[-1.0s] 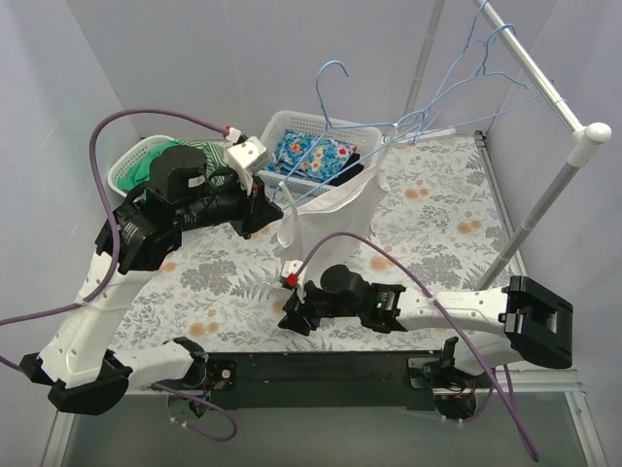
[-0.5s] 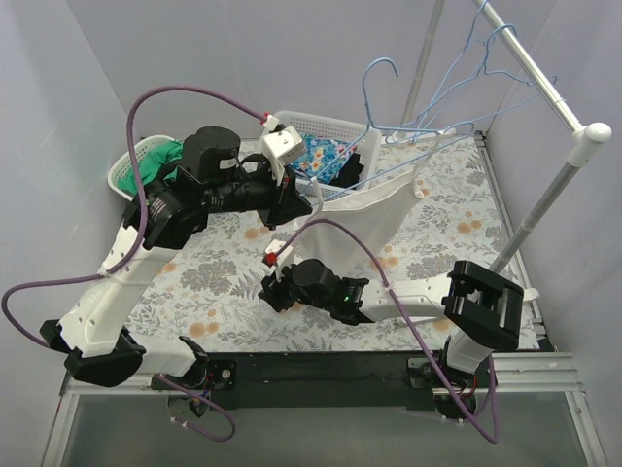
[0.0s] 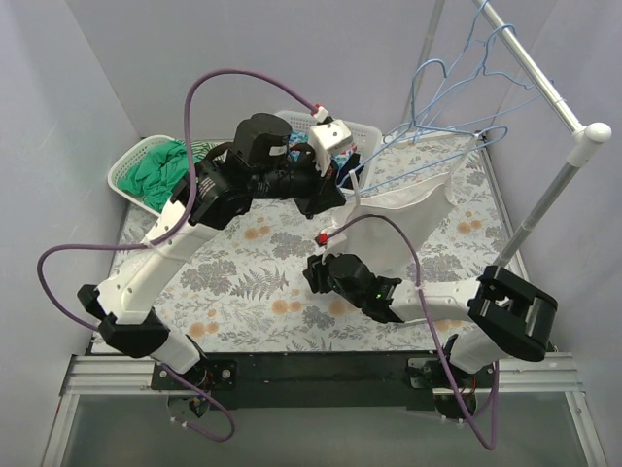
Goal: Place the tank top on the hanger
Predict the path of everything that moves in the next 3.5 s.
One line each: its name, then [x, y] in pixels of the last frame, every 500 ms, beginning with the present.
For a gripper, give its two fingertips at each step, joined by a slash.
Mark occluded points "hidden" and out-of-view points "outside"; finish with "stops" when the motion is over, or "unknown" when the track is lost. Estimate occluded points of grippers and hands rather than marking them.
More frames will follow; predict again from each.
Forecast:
white tank top: [400, 218] [426, 216] [453, 222] [471, 230] [482, 236] [482, 239] stops
blue wire hanger: [421, 146] [456, 148] [502, 158] [523, 166] [534, 169] [532, 172] stops
robot's left gripper: [345, 200]/[346, 202] [378, 192]/[379, 194] [421, 196]/[422, 199] [442, 203]/[443, 206] [447, 206]/[448, 208] [441, 197]/[449, 211] [421, 163]/[444, 203] [341, 188]/[375, 216]
robot's right gripper: [304, 270]/[316, 264] [322, 262]/[334, 257] [329, 262]/[341, 257] [332, 264]/[345, 260] [332, 264]/[344, 259] [332, 264]/[345, 260] [332, 265]/[346, 260] [328, 277]/[345, 270]

